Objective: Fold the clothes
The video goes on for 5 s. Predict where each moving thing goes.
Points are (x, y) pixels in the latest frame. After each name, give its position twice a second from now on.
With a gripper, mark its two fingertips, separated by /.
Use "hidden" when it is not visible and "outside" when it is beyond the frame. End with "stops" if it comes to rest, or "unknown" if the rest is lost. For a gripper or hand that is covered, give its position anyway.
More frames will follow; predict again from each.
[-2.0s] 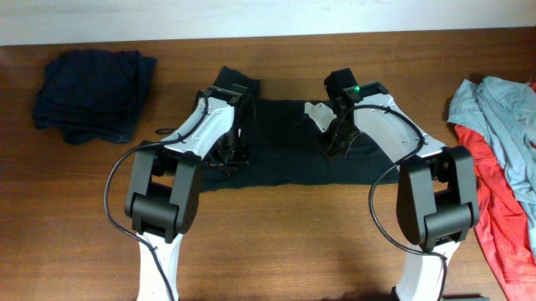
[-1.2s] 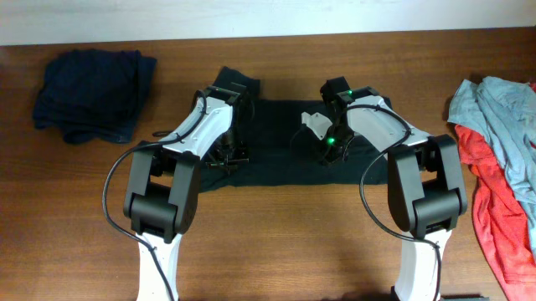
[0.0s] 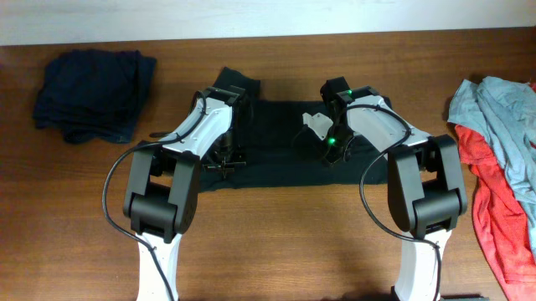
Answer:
robot's right gripper: (326, 162)/(326, 162) (324, 160)/(325, 160) (323, 152)/(323, 151) (311, 157)/(312, 157) (310, 155)/(310, 155) (310, 157)/(310, 157) (310, 158)/(310, 157) (310, 158)/(310, 158) (310, 160)/(310, 159) (311, 158)/(311, 157) (311, 154)/(311, 154)

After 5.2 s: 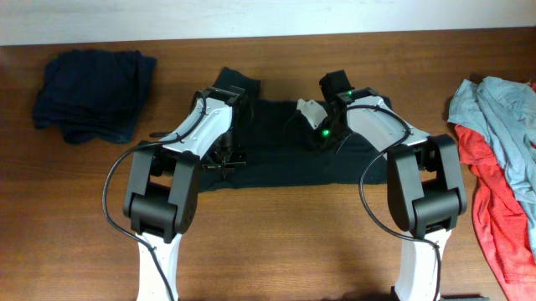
robot's left gripper: (223, 176)/(223, 176) (223, 176)/(223, 176) (217, 176)/(224, 176) (215, 176)/(224, 175) (215, 176)/(224, 175) (215, 176)/(224, 175) (215, 176)/(224, 176) (219, 176)/(219, 176) (231, 151)/(231, 151) (211, 172)/(224, 173) (200, 159)/(222, 158)
robot's right gripper: (309, 147)/(309, 147) (311, 135)/(313, 134) (382, 116)/(385, 116) (396, 158)/(396, 158) (388, 158)/(388, 158) (386, 155)/(386, 155) (385, 160)/(385, 160) (391, 163)/(391, 163) stops

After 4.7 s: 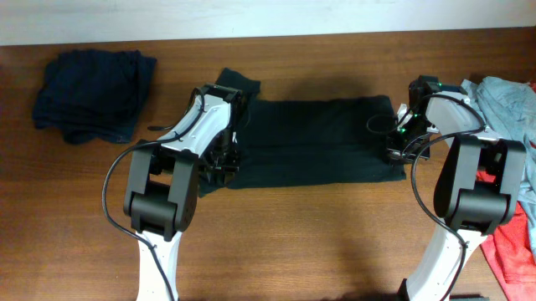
robot's left gripper: (209, 180)/(223, 182) (201, 157)/(202, 157) (207, 183)/(207, 183) (205, 191)/(205, 191) (189, 190)/(189, 190) (222, 136)/(222, 136) (300, 136)/(300, 136) (323, 150)/(324, 152) (322, 150)/(327, 162) (317, 139)/(323, 150) (319, 122)/(324, 133)
robot's right gripper: (389, 162)/(393, 163) (387, 162)/(394, 163) (387, 161)/(394, 163) (396, 162)/(404, 163) stops

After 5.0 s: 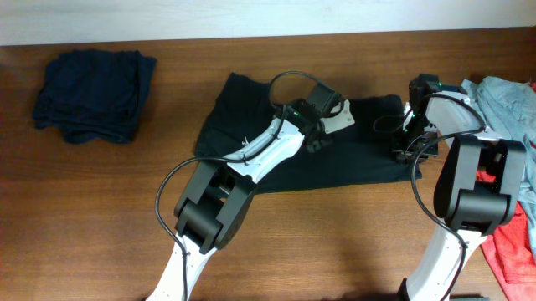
robot's left gripper: (319, 122)/(324, 133) (307, 124)/(314, 137) (326, 135)/(333, 148) (333, 134)/(341, 150) (347, 131)/(358, 148) (342, 135)/(355, 149) (339, 131)/(353, 145) (332, 111)/(346, 123) (337, 139)/(337, 139) (337, 150)/(337, 150) (337, 154)/(337, 154)

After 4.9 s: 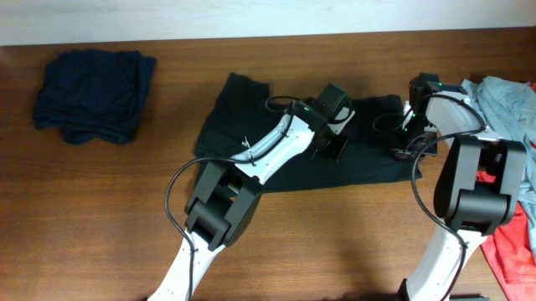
robot's left gripper: (337, 152)/(337, 152) (342, 149)/(342, 149) (339, 147)/(339, 147) (343, 152)/(343, 152) (343, 154)/(343, 154) (334, 152)/(334, 152) (328, 159)/(328, 159) (316, 158)/(316, 158) (285, 161)/(285, 161) (261, 166)/(261, 166) (257, 163)/(257, 163)

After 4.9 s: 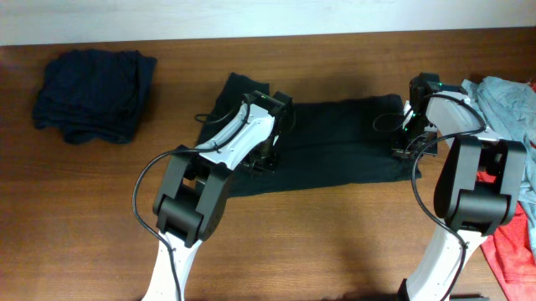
robot's left gripper: (252, 175)/(252, 175) (307, 107)/(307, 107) (349, 130)/(358, 146) (346, 127)/(357, 147) (338, 125)/(350, 143) (336, 119)/(349, 137) (325, 109)/(338, 126) (307, 103)/(322, 118) (286, 104)/(304, 119) (278, 136)/(288, 144) (253, 142)/(267, 153)

